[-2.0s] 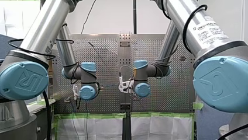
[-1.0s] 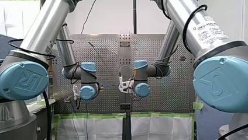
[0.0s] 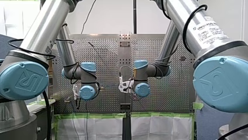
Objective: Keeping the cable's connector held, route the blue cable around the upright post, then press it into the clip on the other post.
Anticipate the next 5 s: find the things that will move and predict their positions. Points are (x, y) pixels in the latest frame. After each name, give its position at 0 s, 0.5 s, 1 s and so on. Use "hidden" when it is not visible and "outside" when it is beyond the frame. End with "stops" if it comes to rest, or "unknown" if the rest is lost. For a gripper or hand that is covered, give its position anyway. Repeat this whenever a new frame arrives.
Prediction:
robot's right gripper: (133, 82) (133, 82) (133, 82) (133, 82) (133, 82) (133, 82) (133, 82) (133, 83) (131, 86) (135, 100) (131, 91)

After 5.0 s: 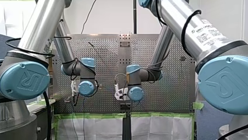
blue cable: (86, 105) (86, 101) (86, 96) (86, 91) (84, 87) (81, 84) (78, 83) (77, 81) stops
robot's left gripper: (96, 84) (93, 78) (94, 66) (92, 53) (89, 42) (89, 39) (85, 37) (84, 32) (84, 32) (84, 32) (83, 34)
robot's right gripper: (131, 91) (126, 76) (125, 62) (124, 45) (123, 42) (121, 40) (118, 39) (115, 36) (115, 29) (111, 35) (111, 30)

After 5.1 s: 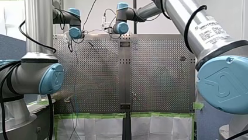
blue cable: (76, 80) (74, 83) (74, 85) (75, 86) (76, 88) (77, 88) (80, 89) (85, 89) (88, 90) stops
robot's left gripper: (83, 34) (82, 37) (82, 40) (84, 46) (85, 48) (86, 49) (86, 50) (86, 51) (88, 55) stops
robot's right gripper: (111, 29) (110, 32) (111, 39) (111, 43) (110, 49) (111, 54) (112, 57) (112, 62) (113, 68) (114, 76) (115, 82)

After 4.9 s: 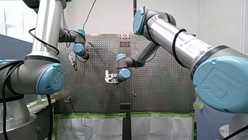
blue cable: (87, 90) (90, 89) (91, 88) (92, 88) (93, 87) (93, 87) stops
robot's right gripper: (115, 81) (116, 92) (119, 101) (123, 109) (132, 117) (139, 128) (139, 126) (139, 127) (141, 126) (143, 125) (145, 118)

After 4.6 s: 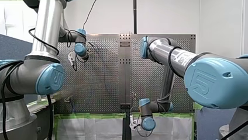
robot's left gripper: (87, 56) (86, 56) (86, 56) (86, 57) (87, 57) (87, 58) (88, 58) (88, 63) (86, 67) (82, 69) (80, 68)
robot's right gripper: (143, 125) (145, 117) (147, 109) (146, 100) stops

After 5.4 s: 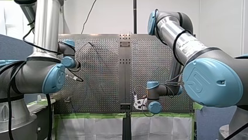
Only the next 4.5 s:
robot's left gripper: (78, 65) (80, 60) (79, 61) (82, 58) (81, 53) (82, 50) (81, 42) (82, 34) (84, 30) (84, 29)

